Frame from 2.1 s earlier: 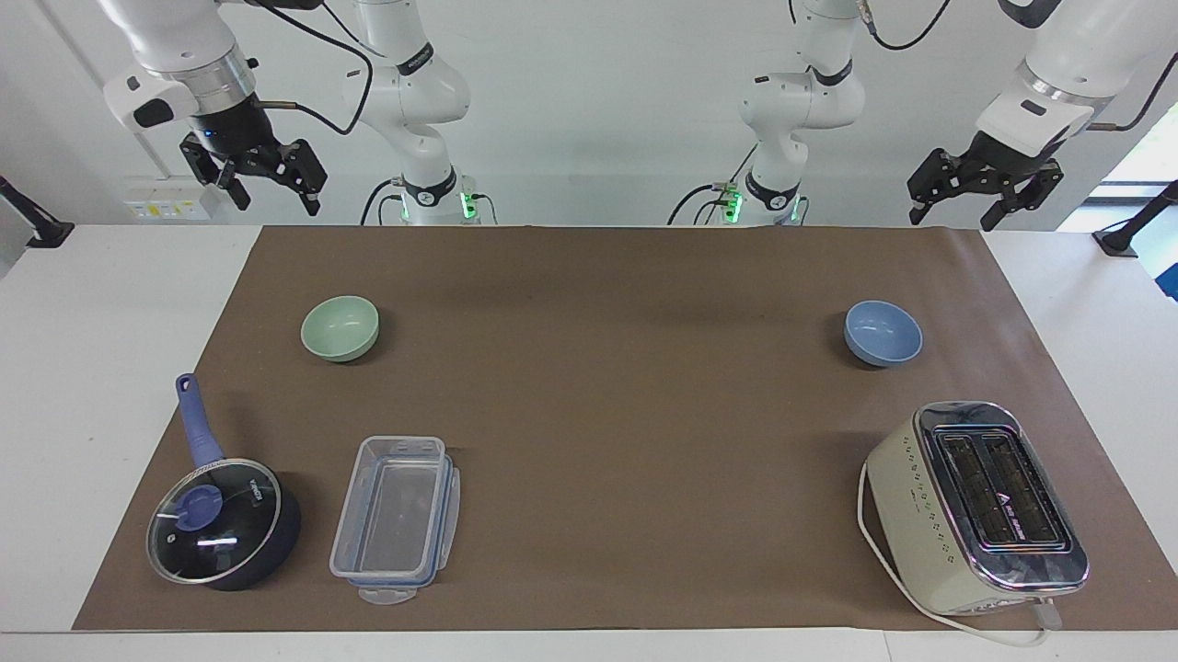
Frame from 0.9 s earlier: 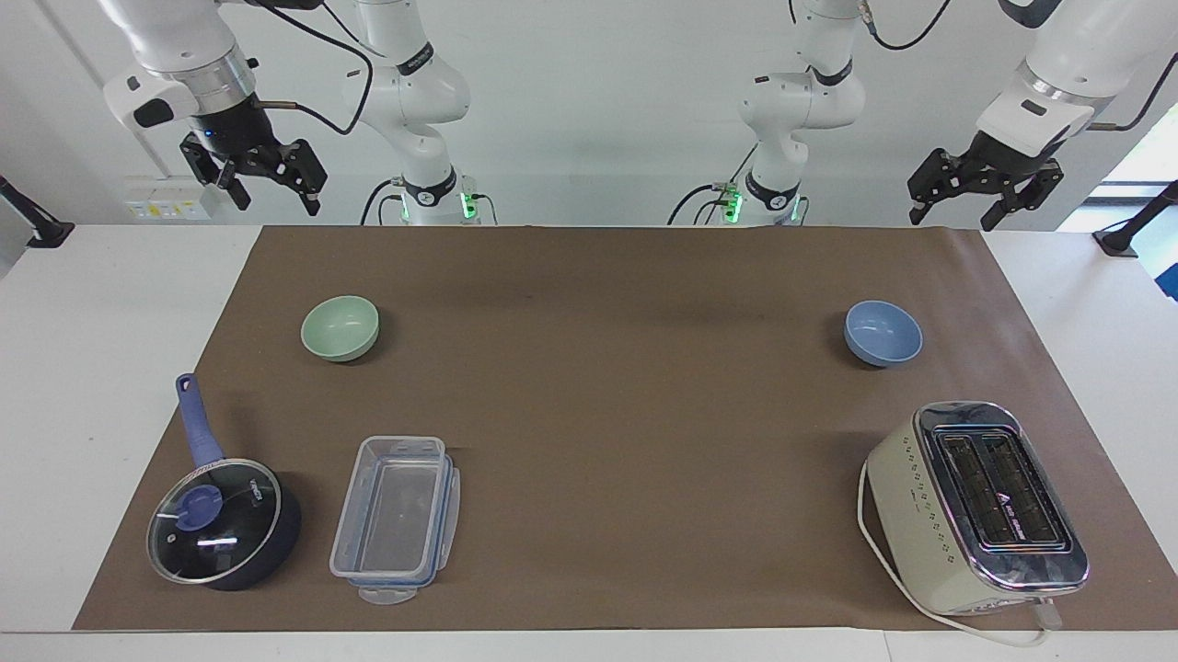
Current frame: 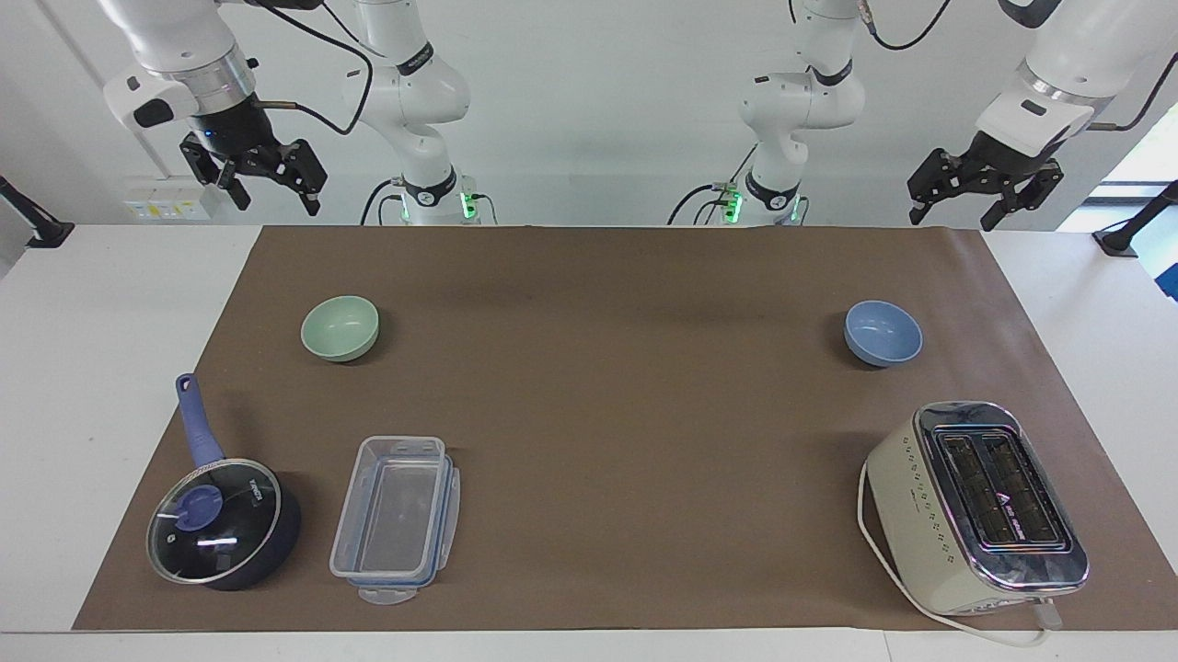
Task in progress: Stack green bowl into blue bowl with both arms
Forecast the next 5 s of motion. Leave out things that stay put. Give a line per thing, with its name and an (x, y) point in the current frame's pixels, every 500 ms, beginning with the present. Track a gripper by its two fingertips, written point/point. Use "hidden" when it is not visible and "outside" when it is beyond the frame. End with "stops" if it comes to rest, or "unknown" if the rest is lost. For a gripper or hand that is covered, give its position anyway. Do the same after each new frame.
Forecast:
robot's left gripper: (920, 219)/(986, 225) (920, 219)/(986, 225) (920, 219)/(986, 225) (920, 219)/(986, 225) (920, 219)/(986, 225) (919, 218)/(985, 224) (918, 217)/(984, 222) (926, 216)/(991, 221) (942, 222)/(1006, 227) (957, 250)/(1017, 257) (949, 284)/(1002, 294)

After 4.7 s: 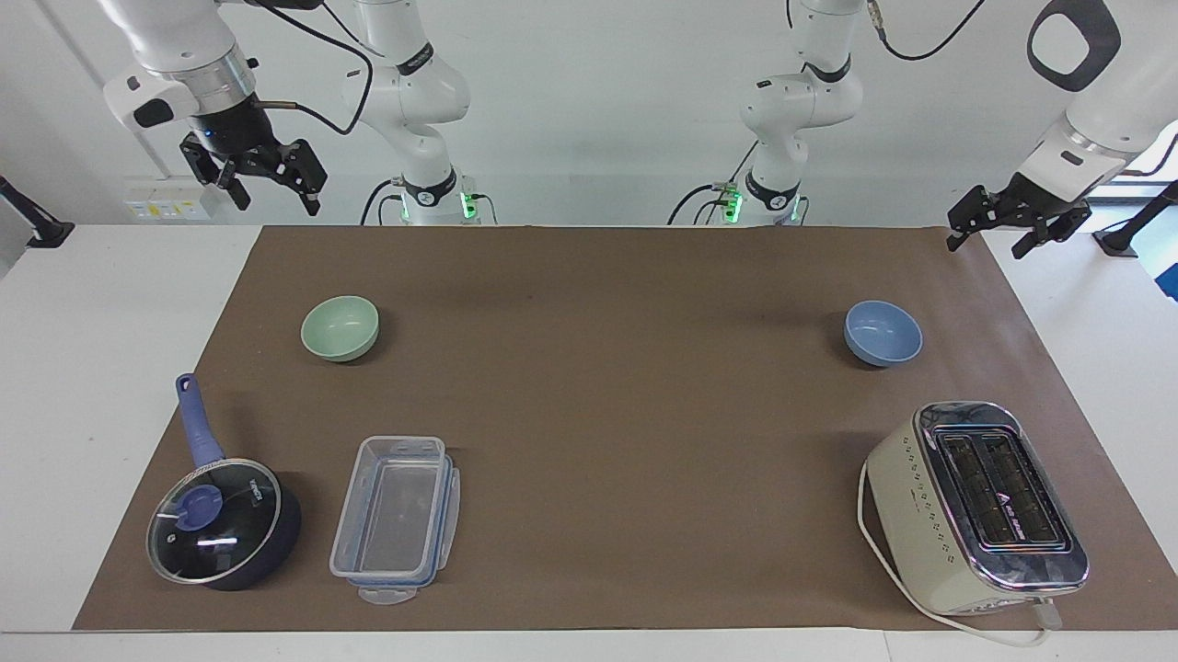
blue bowl: (883, 333) (883, 333) (883, 333) (883, 333) (881, 328) (880, 326) (840, 320) (756, 321) (657, 323) (617, 331) (615, 333)
robot's left gripper: (961, 265)/(1018, 274) (935, 294)/(984, 304) (900, 312)/(943, 322) (894, 324)/(930, 333) (900, 333)/(912, 335) (906, 335)/(908, 336) (881, 332)/(883, 333) (785, 330)/(787, 330) (684, 325)/(686, 325) (644, 334)/(646, 334) (634, 336)/(657, 336)

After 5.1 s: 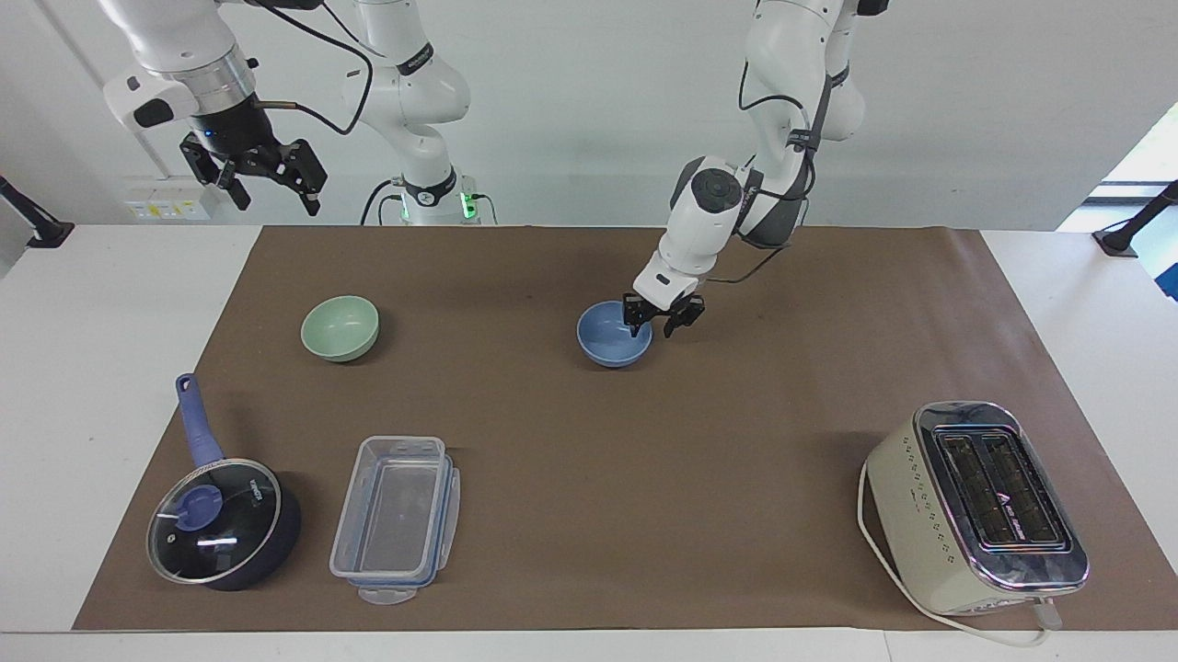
green bowl: (341, 327) (341, 327) (341, 327) (341, 327) (341, 327) (341, 327) (341, 327) (341, 334) (341, 339) (372, 331) (462, 320)
robot's left gripper: (633, 336)/(661, 336) (684, 332)/(732, 332) (784, 320)/(837, 325) (870, 270)/(934, 278) (903, 254)/(972, 262) (906, 253)/(975, 261) (899, 255)/(966, 263) (890, 258)/(955, 267) stops
robot's right gripper: (248, 205)/(313, 211) (248, 205)/(313, 211) (248, 205)/(313, 211) (247, 215)/(313, 219) (264, 285)/(325, 283) (267, 341)/(320, 335) (282, 347)/(331, 337) (301, 350)/(319, 346) (296, 351)/(299, 351) (324, 344)/(327, 343) (421, 337)/(423, 336)

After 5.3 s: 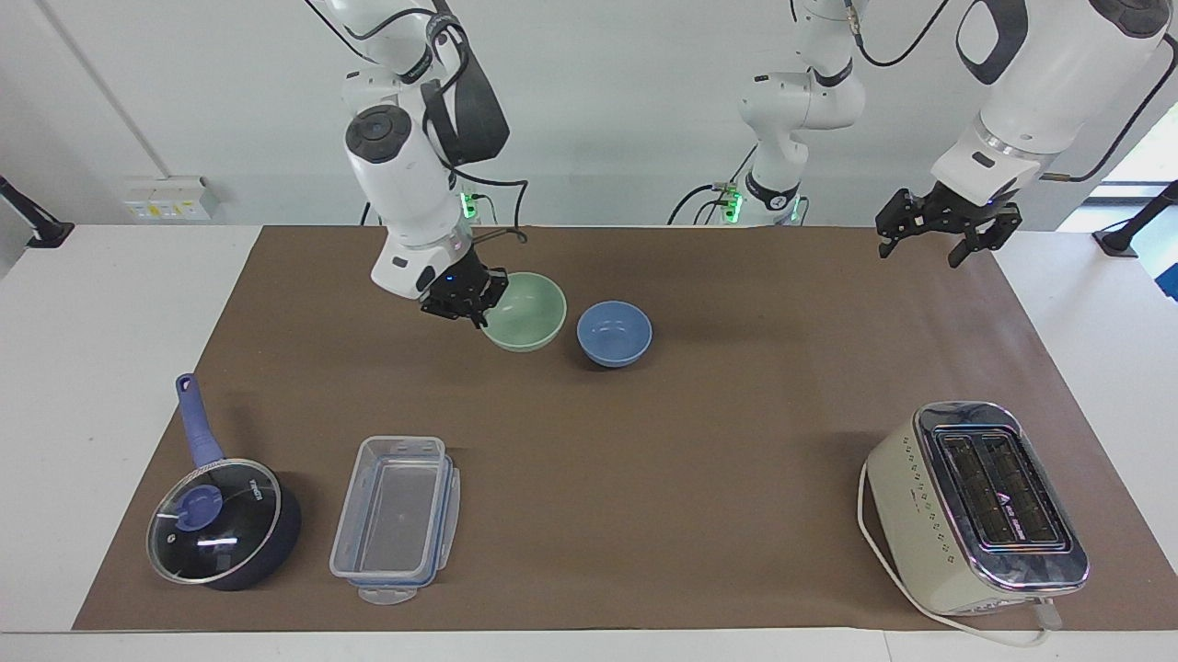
green bowl: (523, 311) (586, 300) (608, 307) (615, 316) (618, 319) stops
robot's right gripper: (481, 324)/(484, 323) (546, 313)/(548, 312) (569, 319)/(572, 318) (578, 328)/(580, 328) (582, 334)/(585, 333) (583, 337)/(585, 336) (583, 338)/(585, 338) (584, 338)/(586, 337) (585, 335)/(590, 334) (573, 342)/(593, 335) (495, 335)/(549, 323)

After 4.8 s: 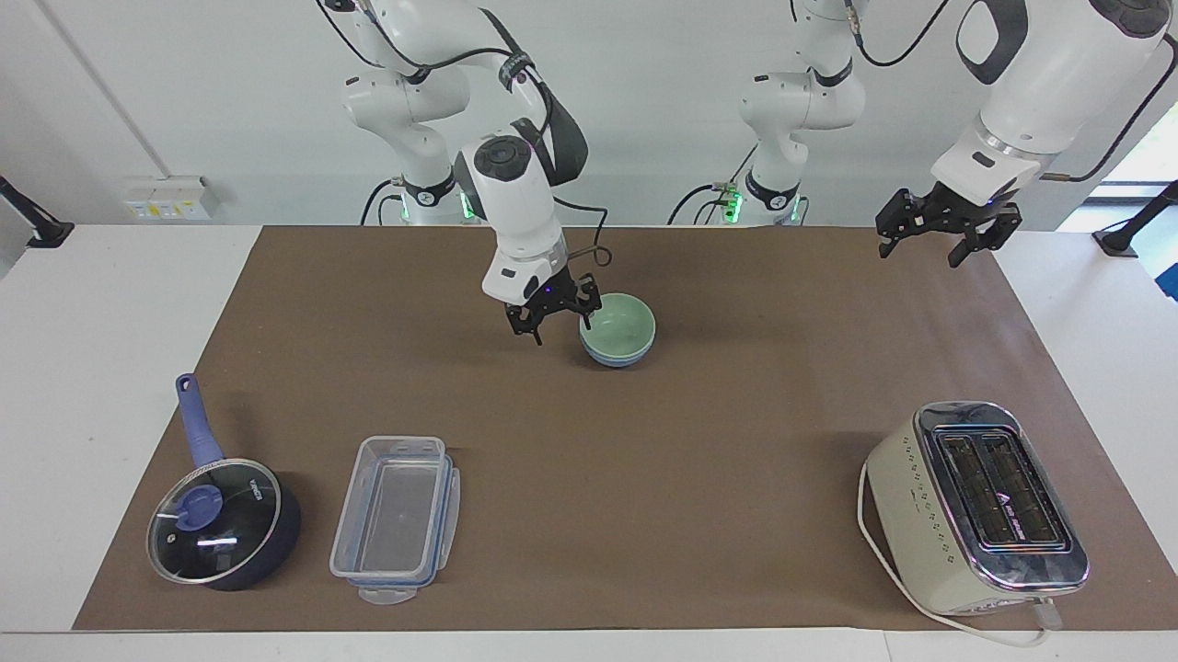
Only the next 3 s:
robot's right gripper: (542, 341)/(584, 328) (437, 321)/(496, 313) (374, 279)/(437, 277) (276, 228)/(339, 234) (239, 206)/(302, 212) (236, 198)/(302, 203) (244, 199)/(311, 203)

